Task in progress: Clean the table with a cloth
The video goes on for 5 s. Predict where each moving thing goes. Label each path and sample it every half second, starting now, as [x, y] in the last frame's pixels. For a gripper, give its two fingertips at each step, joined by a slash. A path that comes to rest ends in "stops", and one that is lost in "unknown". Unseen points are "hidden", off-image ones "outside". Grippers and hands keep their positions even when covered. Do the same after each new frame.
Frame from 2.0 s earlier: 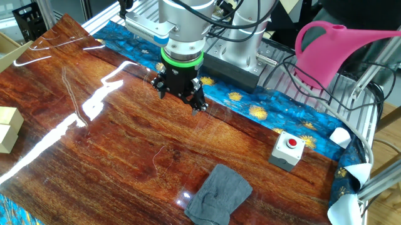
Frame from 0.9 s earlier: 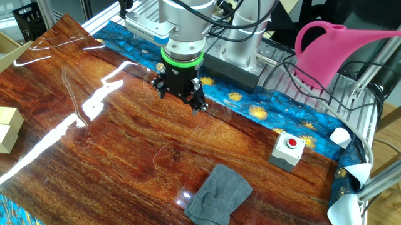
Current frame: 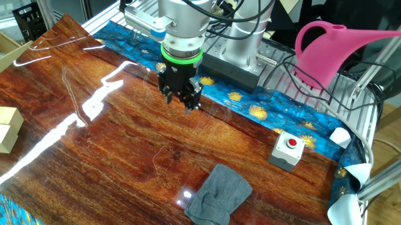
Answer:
gripper: [190, 114]/[169, 101] [182, 112]/[176, 108] [182, 113]/[177, 110] [183, 114]/[178, 111] [182, 115]/[178, 112] [181, 113]/[181, 113] [183, 114]/[183, 114] [193, 120]/[193, 120] [201, 136]/[199, 133] [206, 151]/[196, 138] [211, 164]/[190, 138]

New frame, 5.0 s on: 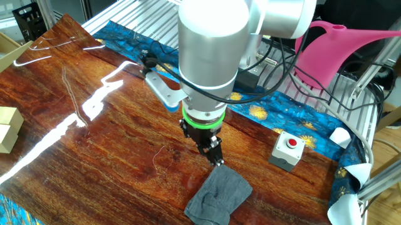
gripper: [211, 164]/[190, 138] [211, 163]/[188, 138] [208, 158]/[192, 143] [201, 154]/[197, 151] [199, 153]/[199, 153] [200, 151]/[200, 151] [204, 155]/[204, 155] [215, 170]/[215, 170] [225, 182]/[221, 179] [232, 197]/[221, 186] [238, 208]/[213, 185]

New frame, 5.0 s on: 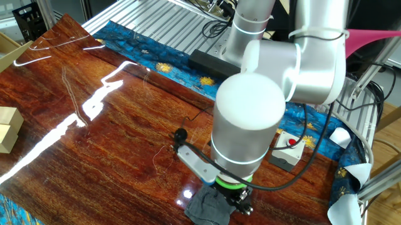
gray cloth: [219, 197] [219, 197] [219, 197] [219, 197] [218, 198] [214, 194] [205, 185] [197, 175] [190, 172] [187, 169] [182, 171]
gripper: [238, 208]/[213, 185] [238, 213]/[212, 188] [237, 214]/[211, 189] [233, 211]/[213, 193] [227, 206]/[219, 198] [222, 201]/[215, 195] [213, 188]/[206, 183] [206, 177]/[199, 172] [199, 172]/[192, 168] [194, 169]/[187, 165] [191, 171]/[184, 167]

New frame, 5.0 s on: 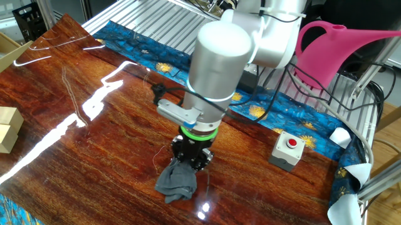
gray cloth: [182, 171] [177, 173] [173, 174] [168, 175] [163, 176] [158, 177] [155, 178] [153, 177] [152, 176] [149, 175] [145, 174]
gripper: [191, 171]/[184, 167] [186, 173]/[179, 169] [182, 174]/[174, 170] [178, 174]/[171, 171] [173, 174]/[166, 171] [167, 174]/[160, 171] [163, 173]/[156, 171] [161, 173]/[154, 170] [161, 171]/[153, 168] [157, 171]/[149, 168] [152, 167]/[144, 165]

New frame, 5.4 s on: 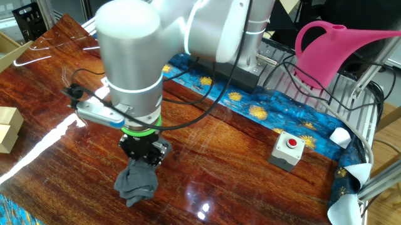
gray cloth: [142, 173] [142, 172] [141, 171] [138, 164] [141, 160] [148, 161] [158, 166] [170, 167] [180, 165] [182, 162] [173, 155]
gripper: [151, 168]/[142, 165] [151, 168]/[143, 165] [149, 166]/[141, 163] [145, 158]/[137, 156] [150, 157]/[142, 154] [157, 159]/[150, 156] [166, 165]/[160, 161] [181, 168]/[175, 163] [192, 167]/[187, 162] [192, 163]/[185, 158] [179, 152]/[172, 148]

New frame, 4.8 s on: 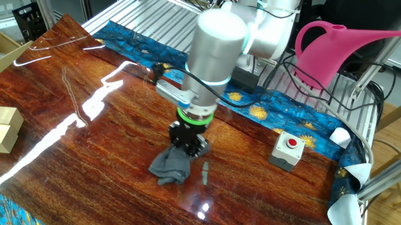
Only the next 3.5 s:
gray cloth: [178, 159] [165, 149] [166, 145] [167, 143] [168, 141] stops
gripper: [186, 159]/[180, 155] [174, 148]/[167, 144] [172, 145]/[166, 142] [175, 140]/[168, 136] stops

